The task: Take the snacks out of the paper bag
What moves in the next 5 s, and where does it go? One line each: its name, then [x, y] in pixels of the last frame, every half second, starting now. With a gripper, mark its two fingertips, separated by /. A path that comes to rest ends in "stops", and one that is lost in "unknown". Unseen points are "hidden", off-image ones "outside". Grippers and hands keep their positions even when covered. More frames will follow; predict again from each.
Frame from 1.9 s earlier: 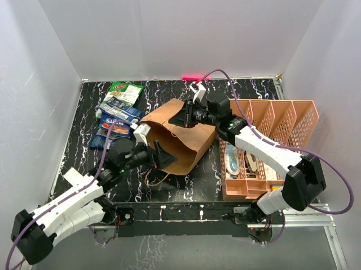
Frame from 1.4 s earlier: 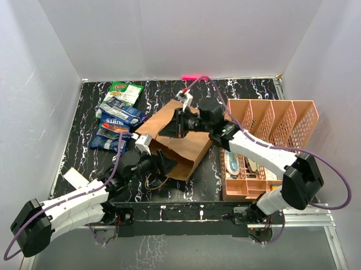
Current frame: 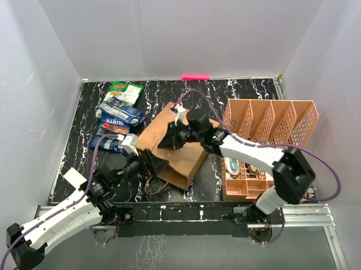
brown paper bag: [175, 146] [182, 127] [179, 130] [174, 147] [176, 144] [177, 142] [178, 140] [179, 137] [178, 139] [180, 138] [179, 133]
yellow-green snack packet: hidden [189, 130] [188, 135] hidden hidden hidden hidden [184, 138] hidden hidden hidden
robot's left gripper: [156, 159]/[168, 161] [152, 159]/[165, 162] [151, 159]/[165, 162] [151, 159]/[165, 163] [152, 159]/[165, 163] [158, 161]/[170, 163] [166, 161]/[174, 159] [179, 162]/[184, 160] [185, 155]/[192, 150] [189, 145]/[195, 141] [190, 136]/[191, 136]
robot's right gripper: [159, 144]/[159, 144] [164, 126]/[164, 125] [171, 107]/[172, 107] [169, 117]/[170, 117] [171, 138]/[171, 138] [169, 129]/[169, 129] [166, 121]/[167, 121] [165, 113]/[166, 113] [167, 118]/[168, 118] [170, 119]/[171, 119] [174, 121]/[174, 121]

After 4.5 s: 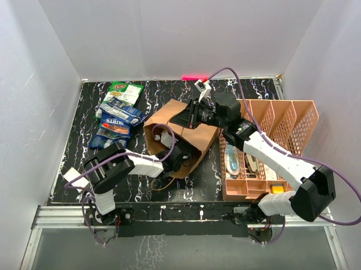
yellow-green snack packet: hidden hidden hidden hidden hidden hidden hidden hidden [180, 148] [174, 149] [156, 151]
robot's left gripper: [188, 147]/[195, 142] [190, 136]/[191, 136] [186, 137]/[187, 137] [180, 150]/[181, 149] [182, 153]/[190, 147] [188, 147]/[190, 145] [187, 144]/[188, 144] [182, 146]/[182, 146] [176, 149]/[176, 149] [168, 148]/[169, 148] [151, 148]/[152, 148]
robot's right gripper: [170, 119]/[170, 119] [173, 121]/[174, 121] [176, 119]/[177, 119] [176, 119]/[177, 119] [176, 119]/[177, 119] [176, 119]/[177, 119] [179, 118]/[180, 117] [181, 118]/[182, 118] [182, 118]/[182, 118] [185, 117]/[186, 117] [189, 117]/[190, 117]

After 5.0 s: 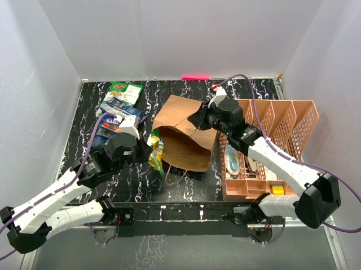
brown paper bag: [184, 133] [188, 126] [189, 126] [189, 126] [187, 125] [183, 125] [183, 123] [183, 124] stops
yellow-green snack packet: [156, 151] [144, 160] [137, 161] [130, 161] [129, 164] stops
robot's left gripper: [151, 148]/[152, 148] [139, 146]/[139, 146] [128, 142]/[128, 142] [119, 151]/[120, 151] [114, 152]/[133, 142] [134, 146]/[152, 142] [160, 150]/[171, 154] [177, 141]/[188, 153] [183, 133]/[191, 141] [180, 119]/[189, 126] [175, 113]/[180, 116]
robot's right gripper: [189, 117]/[189, 117] [196, 117]/[197, 117] [194, 119]/[195, 119] [191, 118]/[192, 118] [186, 118]/[187, 117] [172, 116]/[172, 116] [171, 111]/[172, 111] [171, 108]/[172, 108] [172, 106]/[172, 106] [174, 106]/[174, 105] [175, 108]/[175, 108]

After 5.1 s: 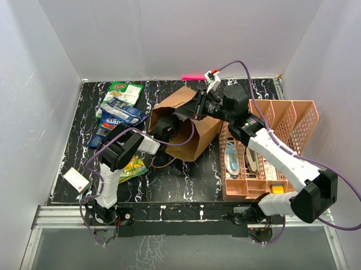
robot's left gripper: [178, 110]/[182, 113] [180, 117]/[191, 126] [182, 111]/[190, 116] [181, 109]/[183, 111] [185, 121]/[188, 124] [185, 125]/[195, 133] [187, 116]/[197, 126] [189, 109]/[199, 118] [188, 114]/[188, 115] [186, 122]/[187, 122] [188, 135]/[189, 135]
robot's right gripper: [175, 109]/[176, 109] [174, 108]/[175, 108] [173, 108]/[174, 108] [175, 108]/[175, 108] [175, 107]/[176, 107] [174, 107]/[175, 107] [174, 107]/[175, 107] [174, 108]/[175, 108] [174, 107]/[175, 107] [175, 106]/[176, 106] [175, 101]/[176, 100]

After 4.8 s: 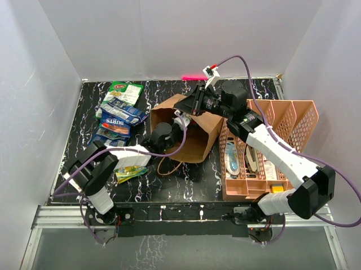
red snack packet: [192, 125] [189, 135] [179, 136] [151, 118] hidden hidden [119, 148] stops
robot's left gripper: [189, 126]/[190, 127] [186, 142]/[186, 142] [178, 144]/[179, 145] [152, 123]/[153, 123] [122, 114]/[123, 114] [109, 129]/[110, 129] [116, 145]/[117, 145] [118, 147]/[127, 144] [122, 135]/[137, 130] [150, 139]/[160, 140] [181, 166]/[190, 175]
robot's right gripper: [174, 104]/[175, 104] [179, 96]/[180, 96] [180, 95]/[181, 94] [182, 94]/[183, 93] [183, 96]/[184, 96] [184, 97]/[185, 96] [185, 97]/[185, 97] [184, 98]/[185, 98] [182, 112]/[183, 112] [177, 122]/[178, 122] [175, 112]/[176, 112]

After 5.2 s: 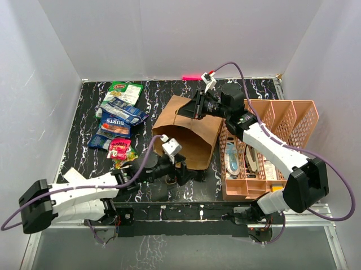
brown paper bag: [187, 133] [187, 132] [187, 133] [188, 134] [189, 134] [188, 134] [187, 130] [186, 134] [184, 135] [181, 139] [182, 141]
small blue snack packet: hidden [184, 124] [184, 126] hidden hidden hidden hidden hidden hidden [181, 146] [180, 136]
robot's left gripper: [186, 158]/[197, 171] [189, 151]/[193, 155] [192, 136]/[195, 138] [183, 126]/[193, 135] [188, 118]/[198, 128] [195, 118]/[198, 121] [193, 123]/[194, 124] [195, 139]/[196, 140] [194, 146]/[195, 148] [186, 145]/[187, 146] [184, 133]/[185, 134]
robot's right gripper: [176, 111]/[176, 111] [177, 110]/[178, 109] [177, 111]/[177, 111] [175, 114]/[175, 114] [172, 116]/[172, 116] [171, 116]/[172, 116] [172, 115]/[172, 115] [173, 110]/[173, 109] [177, 104]/[178, 104] [180, 106]/[181, 106] [180, 109]/[181, 109]

